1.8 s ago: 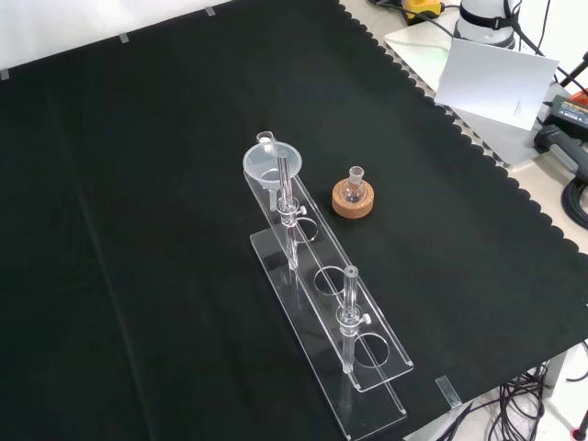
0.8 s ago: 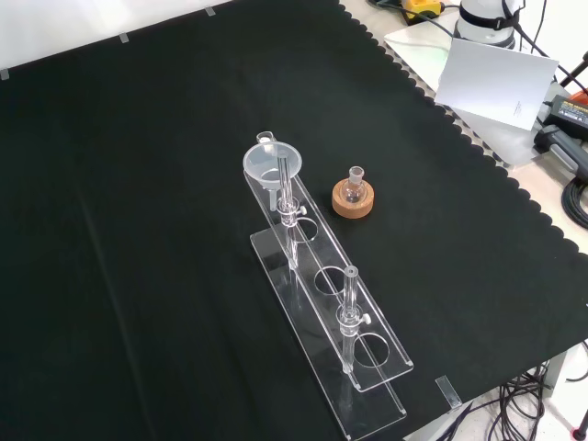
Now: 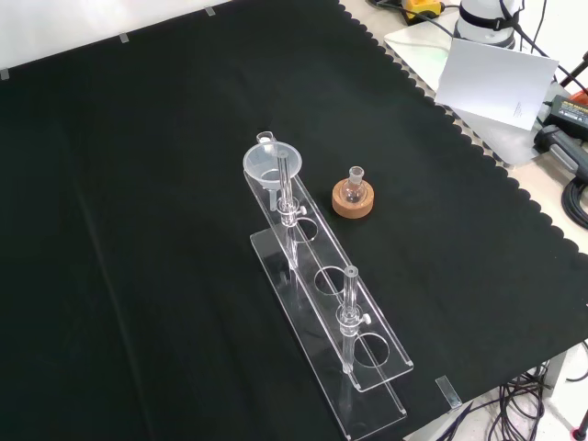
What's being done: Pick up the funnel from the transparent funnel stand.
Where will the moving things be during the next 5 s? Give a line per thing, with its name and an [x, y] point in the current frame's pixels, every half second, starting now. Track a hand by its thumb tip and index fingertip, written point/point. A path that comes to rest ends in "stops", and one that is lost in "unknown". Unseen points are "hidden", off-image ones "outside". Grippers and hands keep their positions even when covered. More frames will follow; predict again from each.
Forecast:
five-fingered robot hand: outside [311, 21]/[210, 17] [303, 41]/[206, 42] [298, 69]/[201, 77] [293, 96]/[200, 112] [300, 117]/[208, 141] [314, 126]/[219, 153] [321, 140]/[223, 165] [318, 150]/[220, 173] [311, 155]/[216, 177] [309, 157]/[216, 180]

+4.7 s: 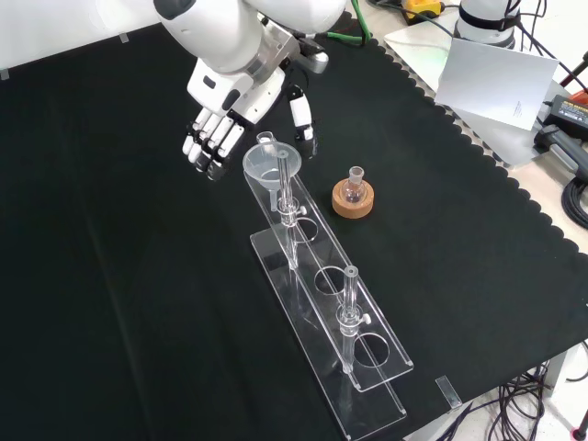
five-fingered robot hand: [309, 156]/[214, 178] [309, 157]/[217, 181] [312, 158]/[222, 184] [315, 158]/[227, 186] [313, 155]/[224, 184] [316, 153]/[230, 186] [317, 154]/[236, 187] [317, 157]/[241, 187] stops

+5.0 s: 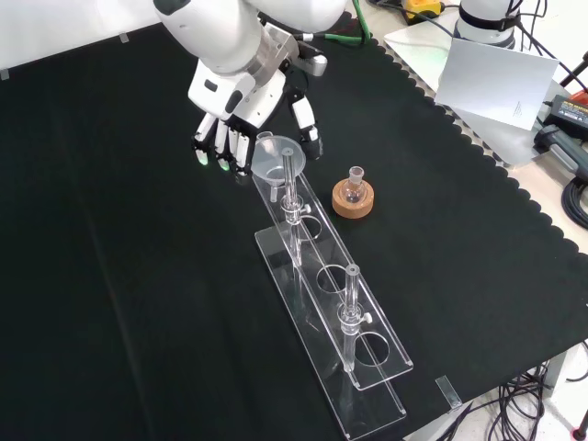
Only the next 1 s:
translucent plastic funnel: [277, 161] [271, 150] [268, 134]
five-fingered robot hand: [313, 158]/[243, 183] [309, 143]/[239, 167] [306, 126]/[236, 149]

